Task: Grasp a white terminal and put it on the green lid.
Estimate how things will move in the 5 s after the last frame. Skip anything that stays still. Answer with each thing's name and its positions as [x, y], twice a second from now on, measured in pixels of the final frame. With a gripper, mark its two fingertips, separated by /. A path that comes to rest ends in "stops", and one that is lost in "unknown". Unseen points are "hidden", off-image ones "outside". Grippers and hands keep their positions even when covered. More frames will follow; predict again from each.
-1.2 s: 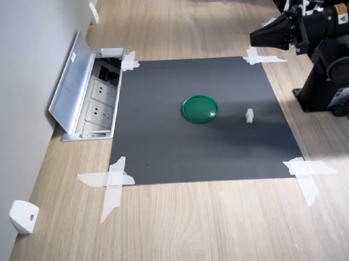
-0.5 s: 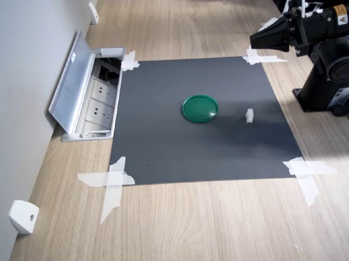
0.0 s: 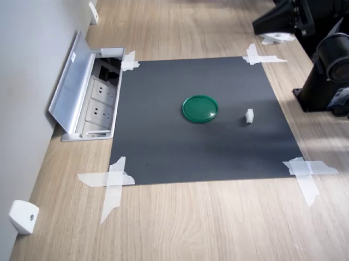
black robot gripper: [253, 26]/[255, 30] [252, 43]/[255, 46] [251, 61]/[256, 63] [252, 53]/[262, 56] [250, 52]/[265, 54] [248, 66]/[277, 68] [263, 86]/[293, 83] [256, 98]/[284, 96] [243, 109]/[270, 108] [242, 116]/[267, 116] [238, 120]/[264, 120]

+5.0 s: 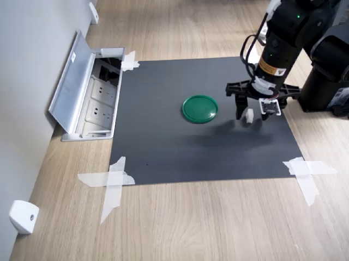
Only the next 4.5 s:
white terminal: [250, 116] [251, 116] [238, 104] [212, 93] [202, 92] [205, 96] [207, 99] stops
black robot gripper: [238, 120]/[264, 120] [244, 120]/[256, 121] [232, 108]/[241, 108] [206, 97]/[215, 98] [191, 90]/[203, 92] [183, 84]/[202, 88] [183, 75]/[205, 80] [209, 49]/[223, 54] [236, 23]/[242, 27] [252, 8]/[253, 11]

